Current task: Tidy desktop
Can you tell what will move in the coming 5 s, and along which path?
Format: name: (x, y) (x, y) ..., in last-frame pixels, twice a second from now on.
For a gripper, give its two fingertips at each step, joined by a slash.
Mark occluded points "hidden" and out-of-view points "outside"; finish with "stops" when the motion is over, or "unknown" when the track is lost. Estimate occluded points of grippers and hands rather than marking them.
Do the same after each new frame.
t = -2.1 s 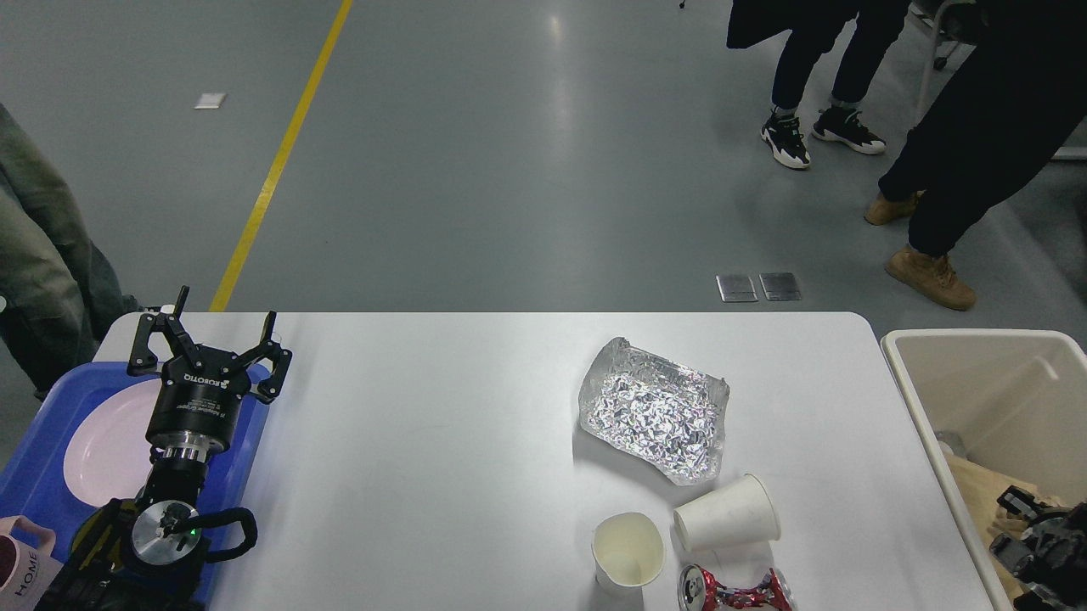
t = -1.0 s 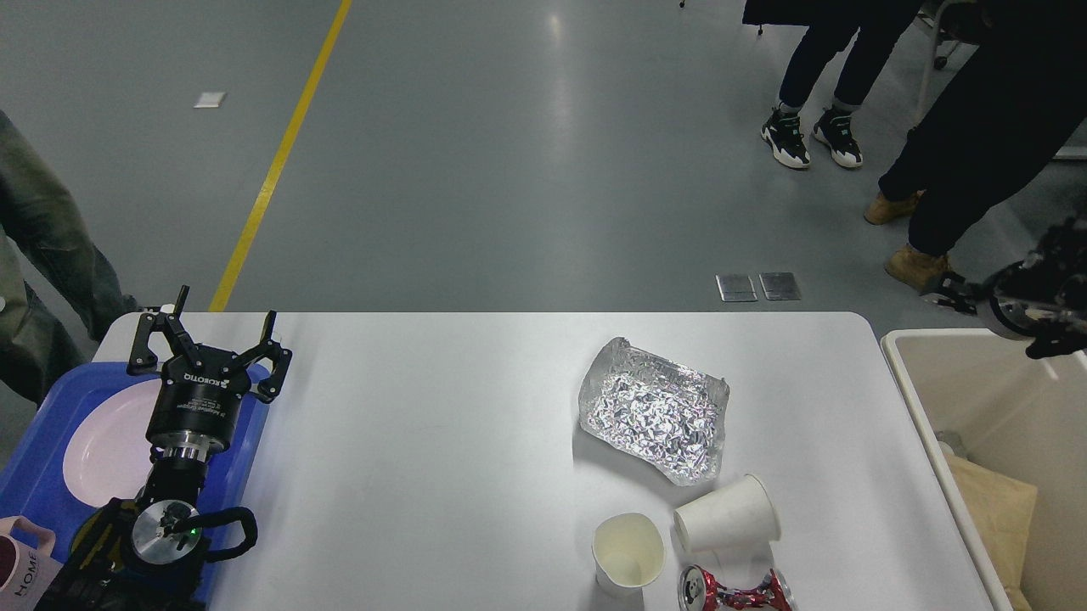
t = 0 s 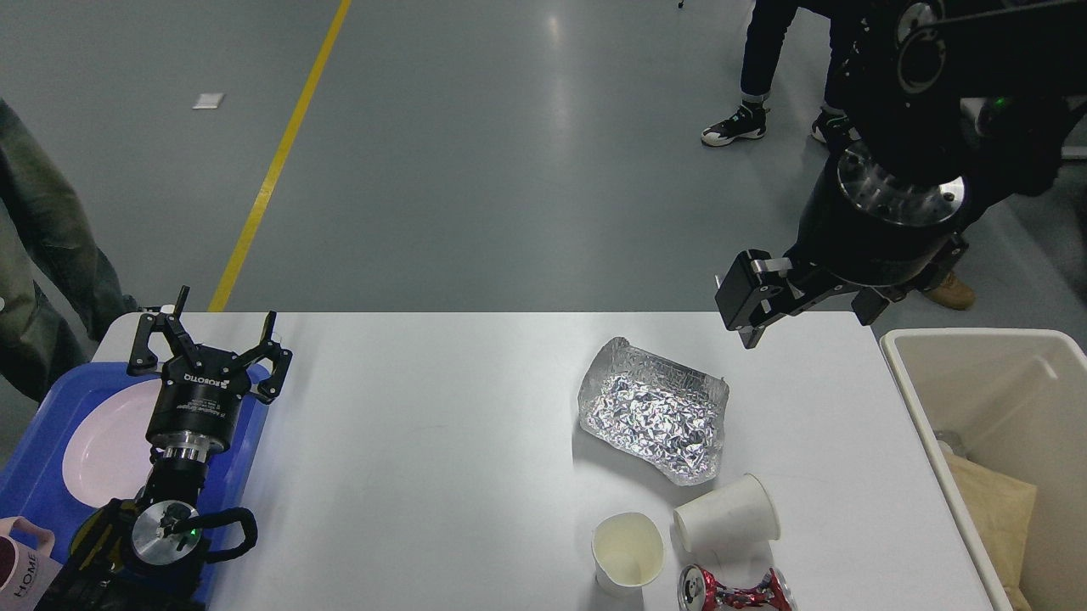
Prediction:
crumpled aluminum foil tray: (654, 409) (654, 409) (654, 409) (654, 409) (654, 409) (654, 409) (654, 409) (664, 403) (683, 344) (794, 344) (859, 338)
robot's right gripper: (745, 343)/(848, 319) (707, 328)/(803, 308) (672, 419)/(719, 358) (610, 461)/(649, 407) (620, 461)/(656, 414) (624, 467)/(655, 428) (642, 458)/(642, 458) (643, 459)/(643, 459) (647, 397)/(647, 397) (724, 368)/(724, 368) (795, 362)/(795, 362)

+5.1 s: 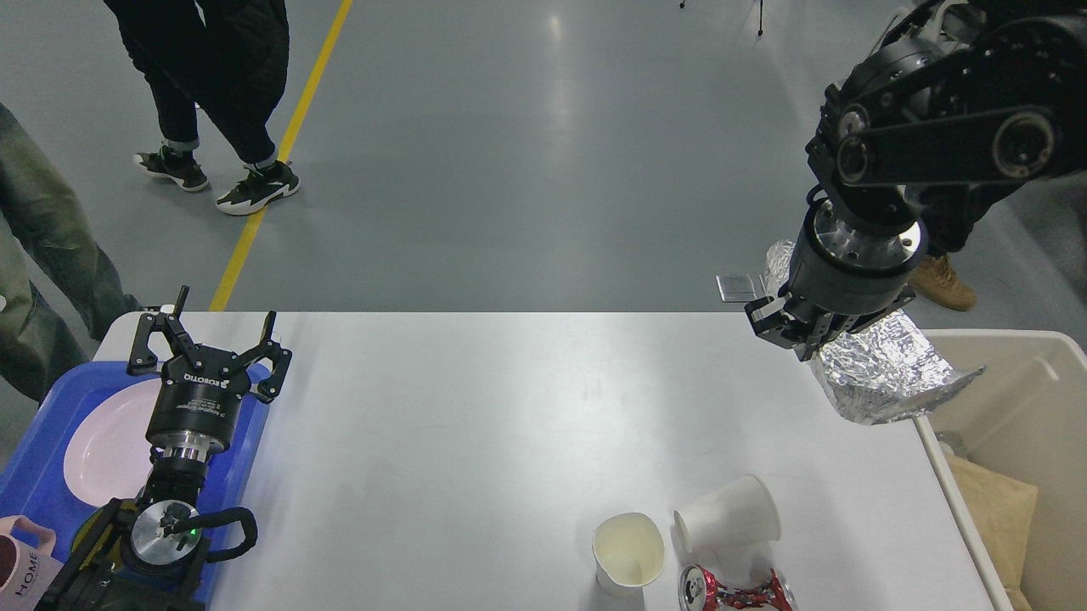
crumpled aluminum foil tray: (868, 336) hidden hidden hidden (1053, 472) (1012, 500) (988, 515) stops
robot's right gripper: (800, 353)/(800, 353) (966, 314)/(966, 314) (1077, 364)/(1077, 364) (1070, 458)/(1070, 458) (1014, 490)/(1017, 492) (992, 450)/(1068, 486) (986, 410)/(1064, 445) (878, 316)/(964, 332) (795, 325)/(899, 317) (781, 366)/(885, 353) (718, 404)/(817, 390)

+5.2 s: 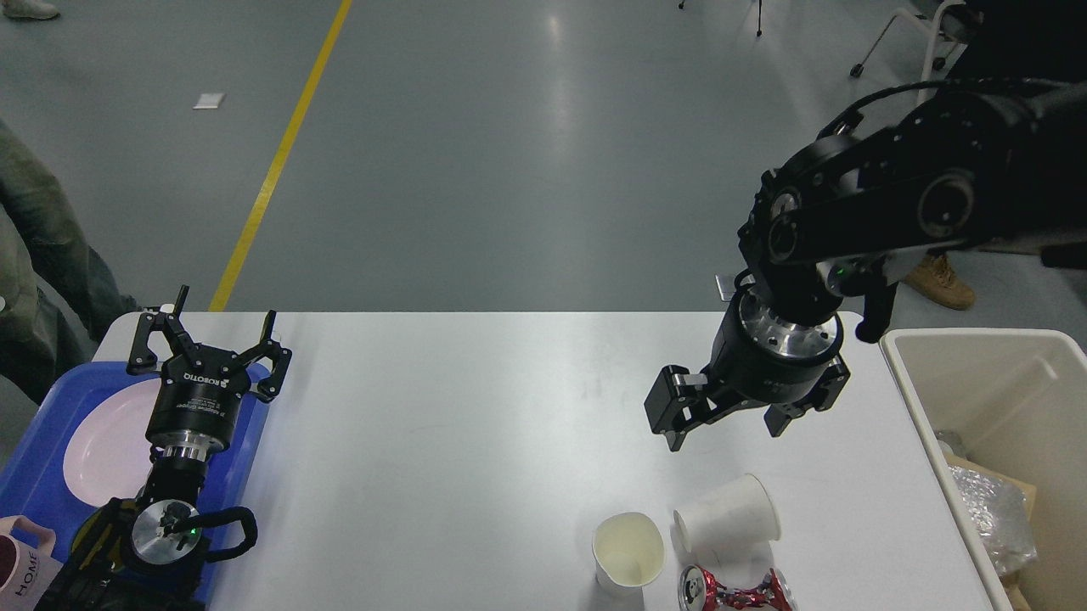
white paper cup: (628, 553) (628, 553) (628, 553) (628, 553) (627, 546) (661, 451) (749, 373) (887, 335) (1019, 390) (1028, 467) (1005, 498)
robot's right gripper: (672, 445)/(763, 431) (614, 532)/(690, 512) (617, 551)/(684, 538) (649, 558)/(649, 558) (646, 558)/(646, 558) (681, 465)/(681, 465) (753, 358)/(753, 358) (960, 342)/(960, 342) outside (1052, 481)/(1052, 481) (1055, 518)/(1055, 518)

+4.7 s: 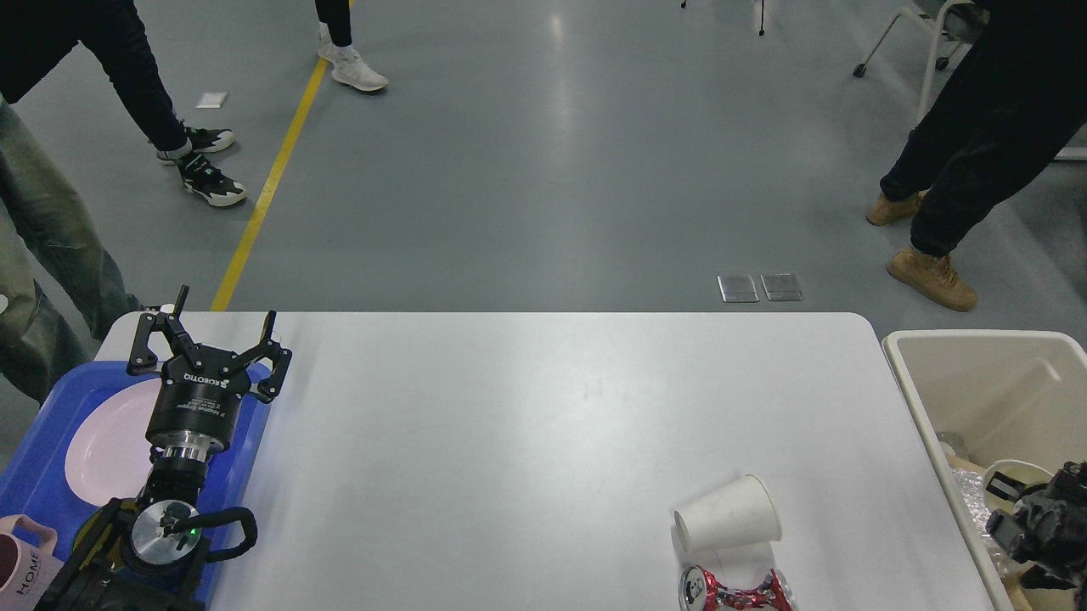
white paper cup: (1009, 496) (1002, 500) (994, 502) (978, 499) stops
robot's right gripper: (1048, 503)/(1048, 503) (1052, 520)/(1058, 523) (1019, 498)/outside (1018, 473)/outside (930, 337)/(1012, 362) (797, 322)/(896, 315) (814, 365)/(921, 354) (777, 372)/(878, 362) (715, 365)/(799, 404) (701, 433)/(749, 500) (695, 480)/(730, 544)

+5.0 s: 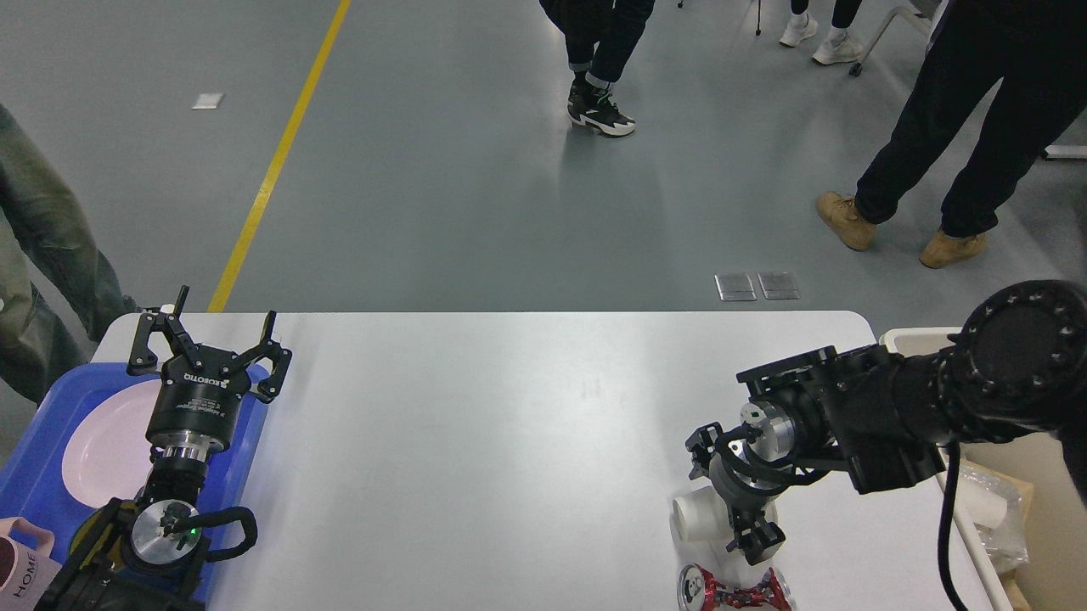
white paper cup: (724, 513) (722, 504) (724, 504) (727, 494) (773, 425) (786, 412) (877, 370) (1060, 380) hidden hidden hidden
robot's right gripper: (695, 480)/(730, 544) (698, 480)/(730, 542) (723, 493)/(739, 527) (731, 496)/(731, 496) (757, 414)/(757, 414) (755, 400)/(755, 400) (828, 364)/(828, 364) (1038, 352)/(1038, 352) (1071, 464)/(1071, 464) (1050, 509)/(1053, 510) (1008, 483)/(1083, 529)

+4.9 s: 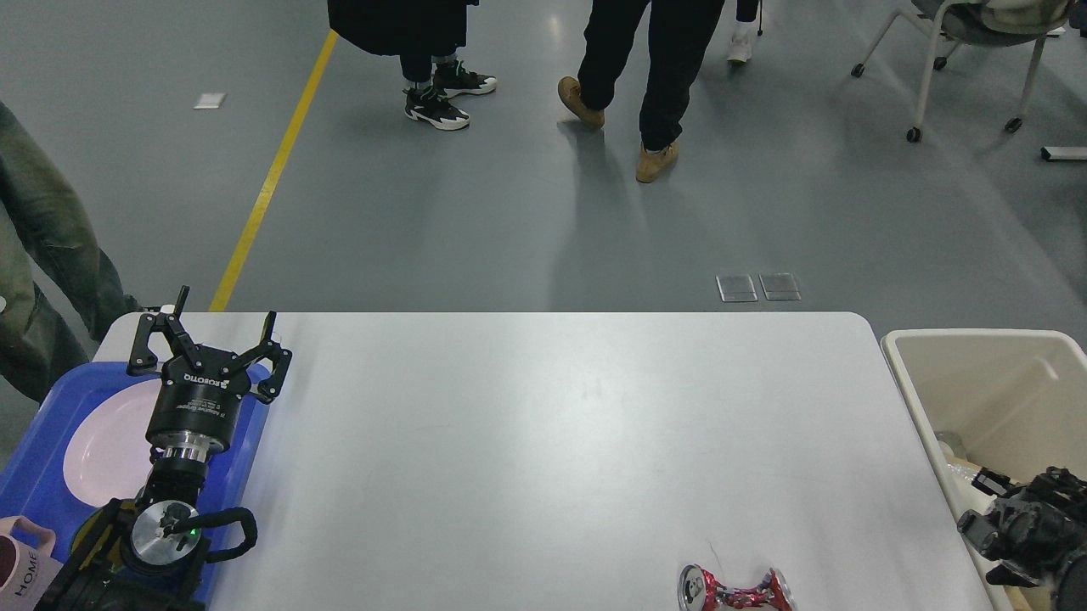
robot's right gripper: (1008, 483)/(1084, 528) (1017, 446)/outside (903, 293)/(981, 319) (798, 307)/(893, 312) (798, 363)/(900, 359) (792, 382)/(892, 383) (742, 454)/(829, 484) (741, 514)/(798, 589) (727, 546)/outside (731, 572)/outside (746, 588)/(753, 609)

